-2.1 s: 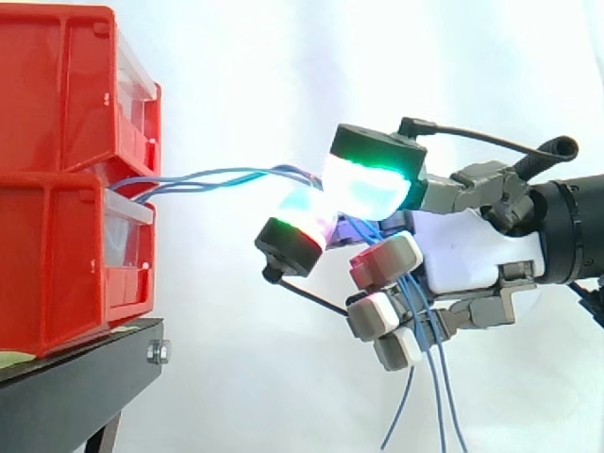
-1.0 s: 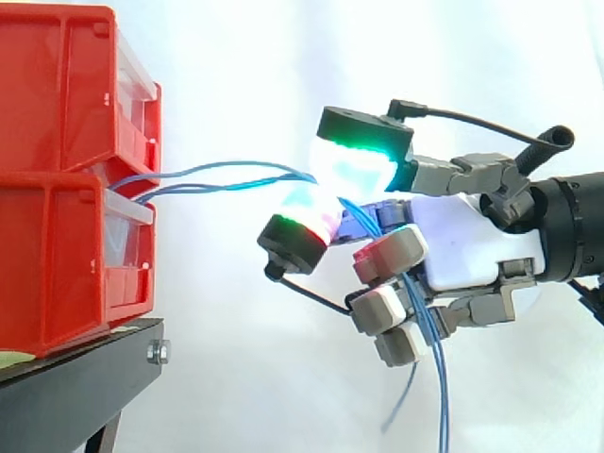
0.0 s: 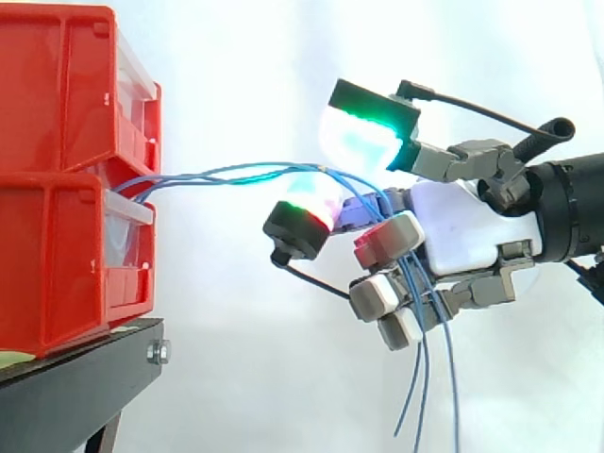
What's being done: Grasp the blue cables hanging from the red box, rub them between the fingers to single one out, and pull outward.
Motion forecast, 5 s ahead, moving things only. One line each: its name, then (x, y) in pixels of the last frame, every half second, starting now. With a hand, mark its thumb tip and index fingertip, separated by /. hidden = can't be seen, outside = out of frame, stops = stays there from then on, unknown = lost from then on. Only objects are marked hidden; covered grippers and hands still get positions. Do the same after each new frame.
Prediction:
bundle of blue cables: (330, 184) (329, 177) (327, 172) (328, 170) (330, 168) (332, 166) (332, 169) (339, 187) (335, 165) (336, 162) (340, 166)
five-fingered robot hand: (344, 159)/(319, 176) (336, 154)/(318, 168) (344, 164)/(317, 162) (347, 166)/(318, 160) (343, 157)/(319, 157) (338, 149)/(320, 153) (339, 153)/(323, 159) (350, 174)/(333, 181) (350, 148)/(330, 153) (359, 154)/(331, 148) (370, 171)/(334, 153)

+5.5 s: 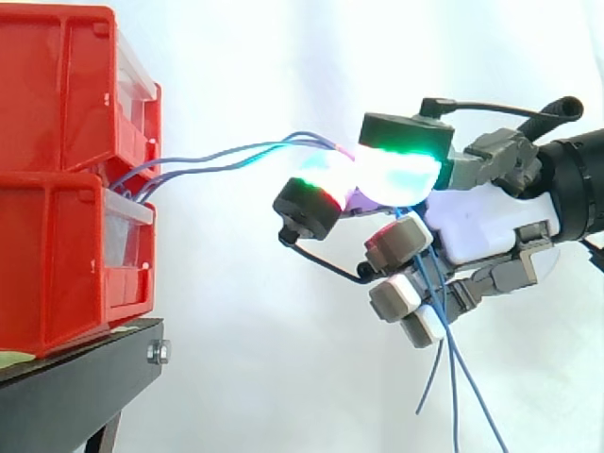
bundle of blue cables: (343, 170) (346, 174) (340, 173) (338, 176) (337, 183) (340, 200) (346, 217) (354, 210) (356, 212) (343, 228) (330, 238)
five-fingered robot hand: (382, 189)/(338, 158) (377, 170)/(339, 161) (357, 154)/(338, 161) (357, 143)/(338, 167) (346, 148)/(331, 173) (349, 182)/(334, 192) (388, 224)/(356, 215) (392, 204)/(371, 206) (382, 200)/(371, 212) (368, 211)/(346, 234) (347, 209)/(315, 248)

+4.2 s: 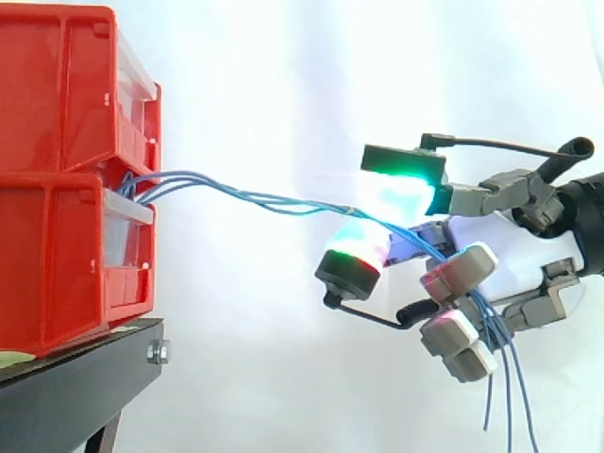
bundle of blue cables: (354, 220) (336, 233) (331, 238) (347, 240) (362, 229) (357, 225) (363, 219) (361, 210) (348, 224) (351, 218) (364, 196)
five-fingered robot hand: (383, 212)/(369, 223) (358, 210)/(330, 242) (347, 207)/(316, 246) (370, 213)/(344, 246) (393, 216)/(363, 232) (396, 206)/(357, 226) (393, 213)/(362, 213) (379, 186)/(357, 203) (379, 202)/(360, 224) (392, 215)/(362, 221) (400, 204)/(361, 195)

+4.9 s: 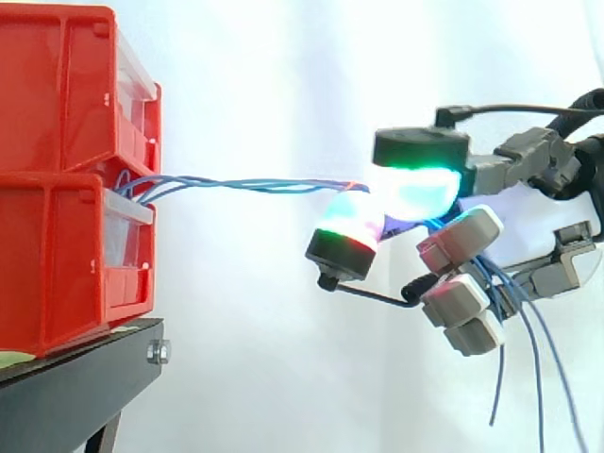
bundle of blue cables: (364, 196) (361, 197) (359, 196) (362, 188) (365, 181) (364, 169) (362, 159) (364, 152) (364, 149) (364, 144) (367, 141)
five-fingered robot hand: (403, 207)/(361, 195) (386, 192)/(361, 195) (373, 179)/(361, 193) (373, 170)/(360, 182) (373, 161)/(359, 171) (378, 153)/(358, 159) (375, 128)/(357, 148) (371, 127)/(357, 139) (384, 132)/(361, 137) (368, 104)/(358, 128) (360, 110)/(357, 126)

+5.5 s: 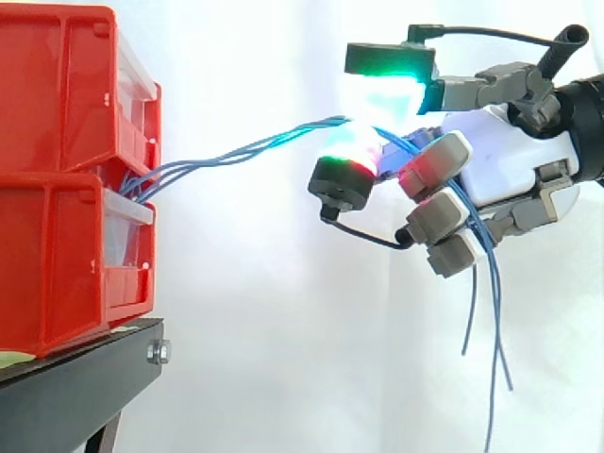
bundle of blue cables: (364, 140) (372, 134) (363, 131) (358, 152) (352, 173) (351, 181) (344, 205) (342, 191) (347, 177) (350, 182) (350, 192)
five-fingered robot hand: (369, 115)/(358, 126) (381, 113)/(357, 117) (361, 85)/(361, 108) (358, 112)/(359, 134) (354, 138)/(358, 160) (356, 146)/(359, 171) (364, 174)/(357, 200) (374, 176)/(353, 184) (369, 141)/(345, 165) (381, 163)/(346, 165) (398, 191)/(349, 175)

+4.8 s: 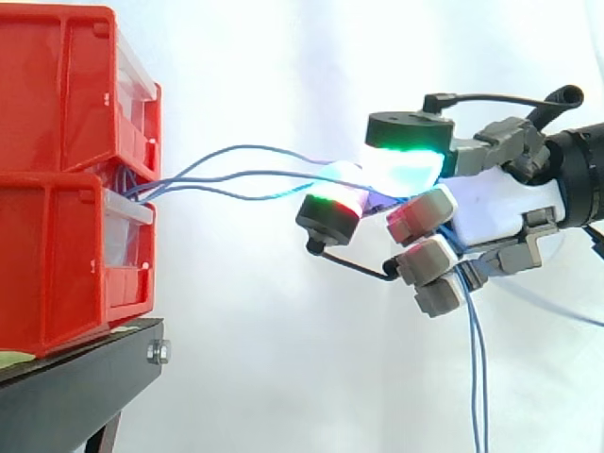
bundle of blue cables: (352, 186) (346, 209) (339, 224) (335, 233) (335, 251) (333, 275) (335, 284) (324, 300) (327, 283) (330, 252) (331, 231)
five-fingered robot hand: (390, 181)/(346, 167) (378, 181)/(355, 195) (373, 192)/(361, 215) (389, 222)/(364, 227) (408, 249)/(372, 250) (398, 269)/(385, 292) (406, 290)/(391, 310) (414, 325)/(394, 347) (411, 279)/(386, 293) (405, 253)/(373, 253) (394, 210)/(372, 227)

